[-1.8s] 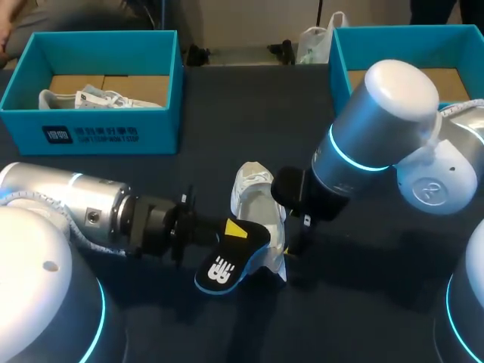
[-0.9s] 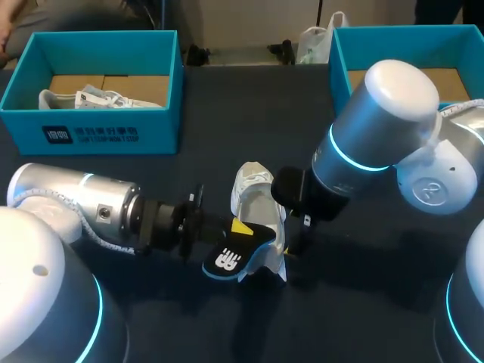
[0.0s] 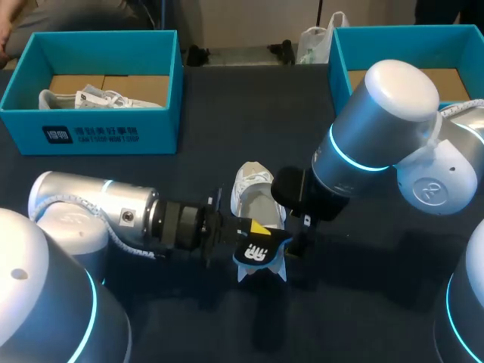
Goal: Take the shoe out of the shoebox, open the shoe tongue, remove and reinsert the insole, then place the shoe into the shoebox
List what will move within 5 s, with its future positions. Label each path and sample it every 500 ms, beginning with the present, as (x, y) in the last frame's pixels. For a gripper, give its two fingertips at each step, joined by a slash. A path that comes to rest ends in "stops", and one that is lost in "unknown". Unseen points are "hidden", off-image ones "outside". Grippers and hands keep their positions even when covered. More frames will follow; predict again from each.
black insole with blue edge: (261, 245) (262, 242) (261, 237) (259, 235) (258, 233) (258, 232) (262, 231) (264, 231) (264, 232) (264, 231) (264, 227)
robot's left gripper: (270, 236)/(269, 239) (270, 237)/(270, 239) (268, 233)/(267, 236) (266, 235)/(266, 237) (264, 230)/(264, 232) (261, 227)/(261, 230) (263, 227)/(262, 229) (264, 219)/(263, 232) (266, 222)/(265, 239) (268, 230)/(268, 233) (262, 225)/(262, 228)

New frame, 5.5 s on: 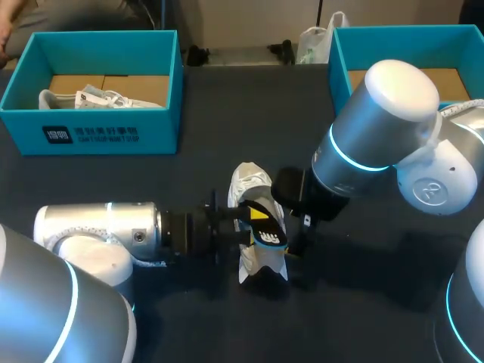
black insole with blue edge: (263, 224) (263, 222) (261, 219) (262, 217) (261, 217) (261, 216) stops
robot's left gripper: (267, 220)/(267, 230) (271, 224)/(271, 235) (270, 226)/(270, 228) (270, 220)/(270, 226) (272, 226)/(271, 229) (270, 225)/(269, 228) (272, 218)/(271, 232) (268, 232)/(267, 235) (273, 221)/(272, 232) (266, 225)/(266, 232) (265, 228)/(265, 231)

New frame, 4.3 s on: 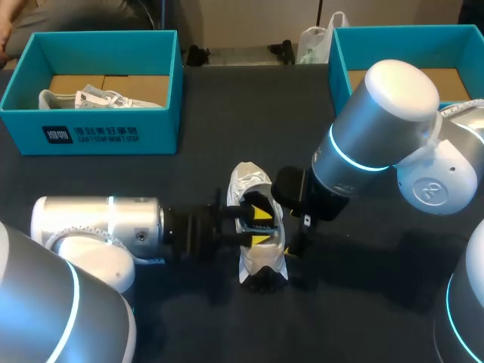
robot's left gripper: (270, 218)/(269, 234) (265, 230)/(265, 232) (267, 224)/(265, 235) (264, 222)/(261, 236) (254, 223)/(248, 239) (237, 219)/(228, 236) (211, 212)/(198, 225) (180, 204)/(168, 211) (169, 199)/(168, 199) (170, 196)/(169, 196) (181, 198)/(181, 198)
robot's right gripper: (290, 254)/(295, 219) (290, 254)/(295, 219) (290, 254)/(295, 219) (290, 254)/(295, 219) (307, 248)/(312, 213) (345, 242)/(347, 207) (351, 242)/(352, 206) (377, 235)/(380, 200) (389, 237)/(392, 201) stops

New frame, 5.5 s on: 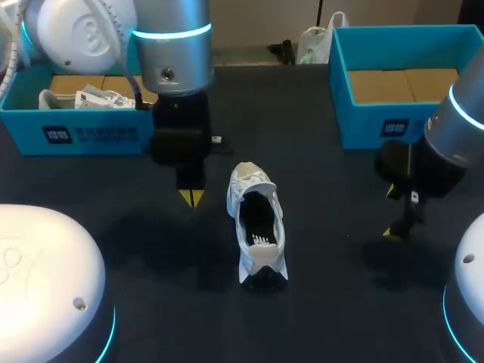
robot's left gripper: (194, 203)/(194, 203) (231, 213)/(230, 213) (248, 221)/(247, 221) (255, 221)/(254, 221) (252, 232)/(252, 232) (253, 238)/(252, 238) (251, 229)/(251, 229) (248, 237)/(248, 237) (256, 236)/(255, 236) (251, 246)/(251, 246) (258, 254)/(257, 254)

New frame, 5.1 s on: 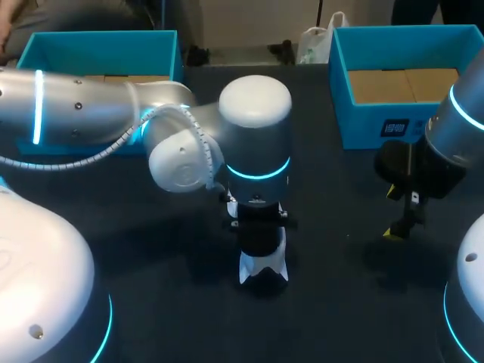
robot's left gripper: (260, 252)/(260, 252) (270, 234)/(269, 234) (263, 228)/(263, 228) (270, 225)/(249, 227) (277, 223)/(236, 227) (278, 209)/(237, 215) (278, 177)/(238, 185) (259, 160)/(242, 163) (257, 169)/(242, 171) (257, 202)/(245, 203) (266, 217)/(253, 218)

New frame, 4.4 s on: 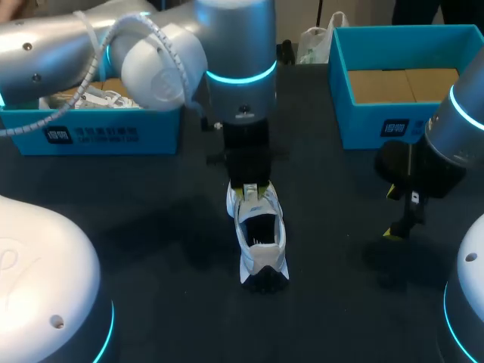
robot's left gripper: (258, 193)/(244, 195) (264, 220)/(251, 221) (258, 210)/(245, 211) (266, 217)/(251, 219) (268, 208)/(229, 226) (267, 211)/(234, 240) (262, 214)/(248, 252) (262, 227)/(263, 268) (264, 236)/(269, 275) (262, 249)/(268, 288) (269, 259)/(272, 285)

